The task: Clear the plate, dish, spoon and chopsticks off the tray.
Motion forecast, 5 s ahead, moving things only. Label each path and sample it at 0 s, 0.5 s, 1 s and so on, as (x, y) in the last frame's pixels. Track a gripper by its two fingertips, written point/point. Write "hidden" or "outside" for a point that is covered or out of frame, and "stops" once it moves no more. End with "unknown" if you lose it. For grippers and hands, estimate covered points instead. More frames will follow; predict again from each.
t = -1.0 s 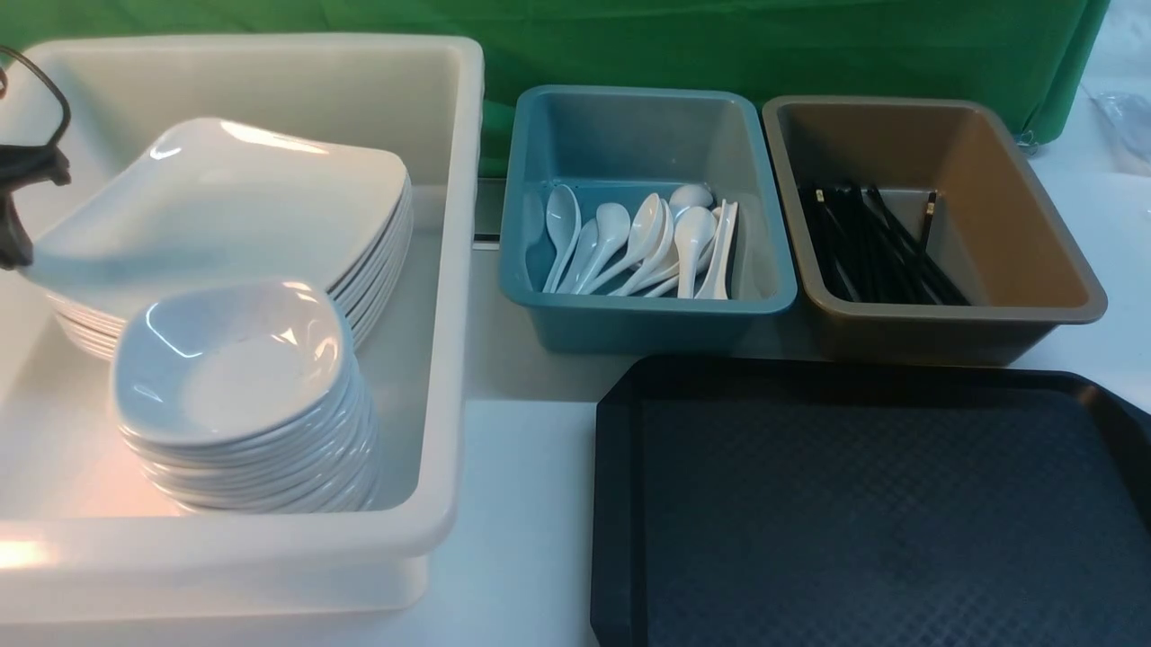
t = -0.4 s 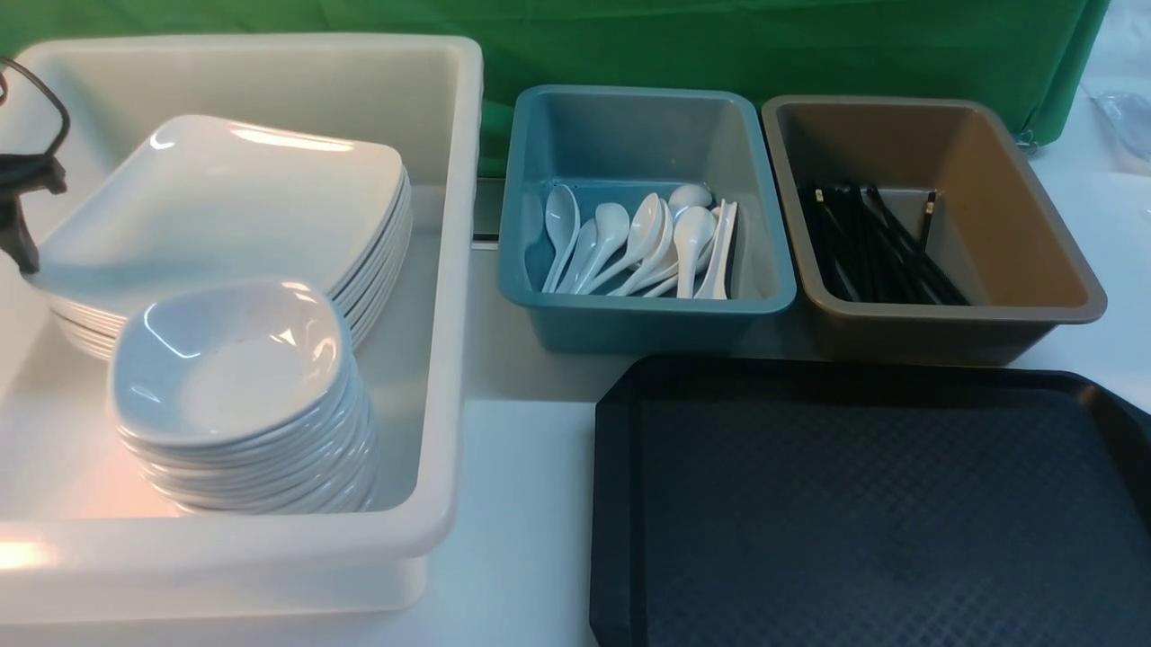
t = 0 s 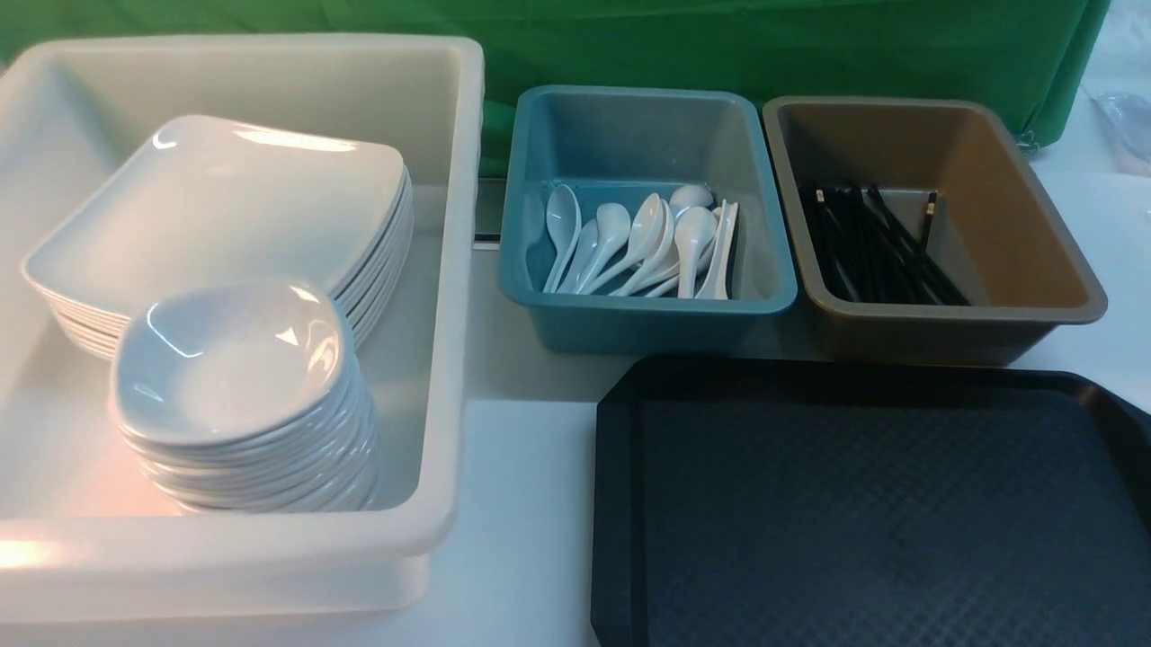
robot's left gripper: outside outside (4, 410)/(4, 410) (76, 501)/(78, 503) (69, 490)/(72, 491) (1, 440)/(5, 441) outside (5, 574)/(9, 574) stops

